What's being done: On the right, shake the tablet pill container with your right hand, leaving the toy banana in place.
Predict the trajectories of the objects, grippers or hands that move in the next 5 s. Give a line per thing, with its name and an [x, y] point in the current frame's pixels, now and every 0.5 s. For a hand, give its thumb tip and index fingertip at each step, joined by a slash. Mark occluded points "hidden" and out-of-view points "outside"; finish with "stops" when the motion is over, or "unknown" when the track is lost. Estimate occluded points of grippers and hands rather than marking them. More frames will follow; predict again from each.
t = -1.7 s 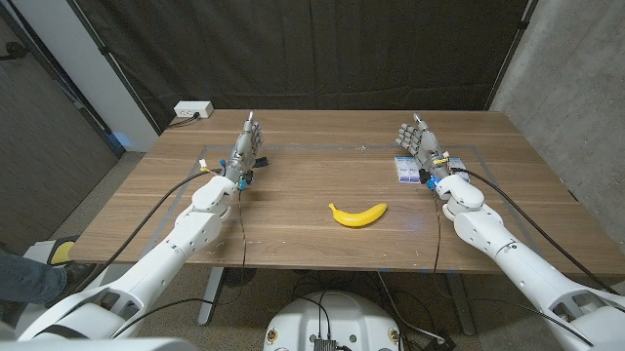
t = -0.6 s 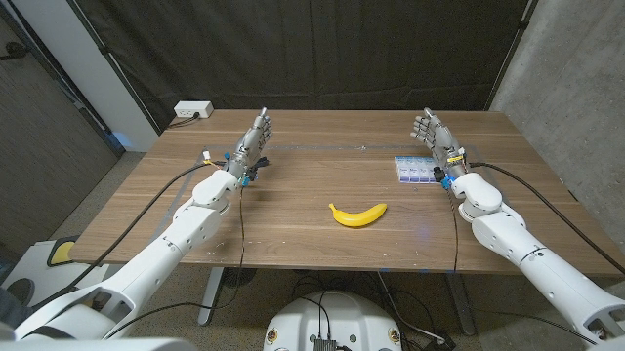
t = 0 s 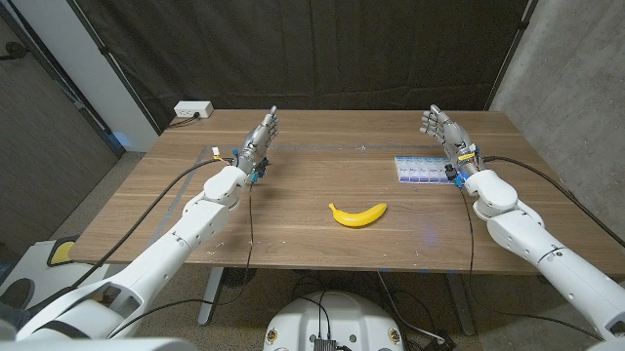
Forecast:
left robot hand: [274, 107]/[275, 116] [278, 108]/[279, 117] [282, 109]/[282, 117] [280, 111]/[280, 119] [280, 113]/[281, 121] [281, 114]/[282, 122] [282, 116]/[283, 124] [282, 118]/[283, 126] [282, 120]/[283, 128] stops
right robot hand: [432, 106]/[425, 112] [430, 106]/[429, 107] [428, 105]/[434, 102] [422, 115]/[434, 101] [419, 129]/[434, 107] [418, 138]/[433, 112] [418, 148]/[430, 120] [418, 158]/[427, 128] [419, 168]/[424, 137] [422, 172]/[424, 141] [425, 175]/[425, 145]

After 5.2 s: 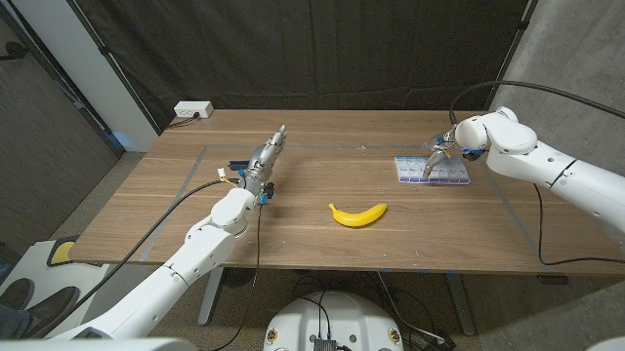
blue and purple pill organizer: [432, 170] [432, 170] [432, 170] [432, 170] [432, 170] [432, 170] [432, 171] [432, 171] [433, 171] [432, 168] [428, 157]
robot's right hand: [424, 161] [426, 163] [426, 165] [426, 167] [427, 170] [431, 174] [426, 178] [428, 180] [427, 176] [428, 167] [426, 154]

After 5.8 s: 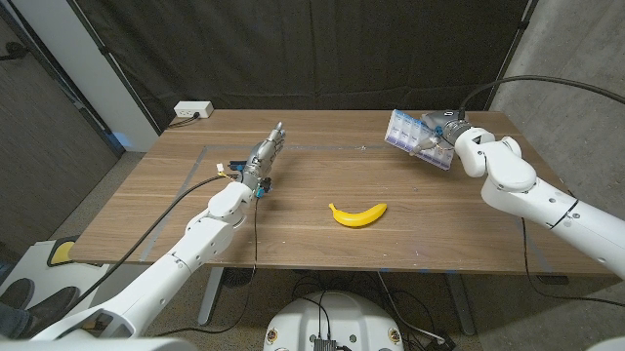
blue and purple pill organizer: [421, 139] [410, 128] [403, 119] [401, 114] [402, 112] [411, 110] [446, 106] [426, 101] [379, 106] [375, 109] [398, 107]
left robot hand: [280, 123]/[284, 131] [272, 120]/[277, 128] [267, 116]/[273, 124] [264, 115]/[270, 122] [261, 118]/[267, 126] [257, 121]/[264, 129] [258, 121]/[264, 128] [259, 123]/[265, 130] [258, 125]/[264, 133] [260, 125]/[267, 132] [266, 123]/[271, 131]
right robot hand: [411, 153]/[422, 125] [399, 140]/[414, 114] [394, 128]/[411, 107] [392, 120]/[410, 106] [393, 114]/[411, 107] [406, 110]/[419, 109] [446, 104]/[445, 114] [422, 100]/[431, 104] [371, 114]/[389, 99] [371, 116]/[380, 106] [401, 104]/[398, 114]

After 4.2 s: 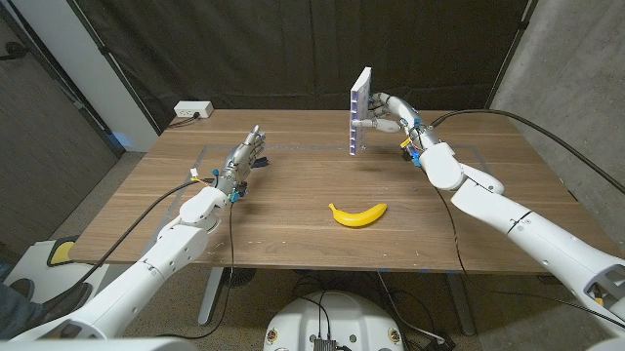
blue and purple pill organizer: [360, 110] [384, 108] [412, 99] [421, 83] [388, 75] [356, 95] [357, 96] [380, 91] [410, 85] [419, 77] [383, 77]
right robot hand: [353, 123]/[369, 101] [383, 111]/[387, 109] [418, 96]/[408, 107] [428, 79]/[411, 94] [388, 73]/[386, 86] [350, 104]/[364, 88] [353, 110]/[366, 85] [373, 99]/[388, 85] [410, 86]/[407, 90] [418, 76]/[417, 83] [376, 83]/[393, 71]

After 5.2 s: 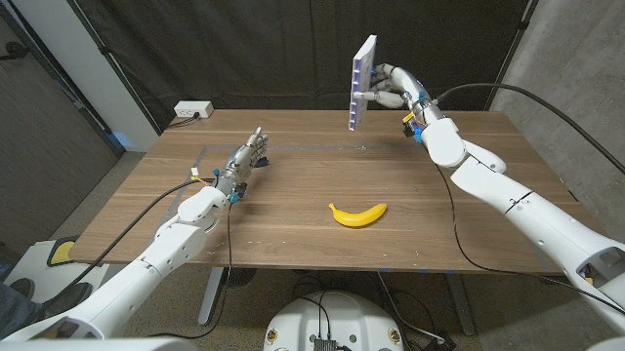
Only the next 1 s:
blue and purple pill organizer: [362, 83] [353, 95] [355, 96]
right robot hand: [353, 95]/[371, 72] [353, 112]/[362, 81] [356, 113]/[365, 82]

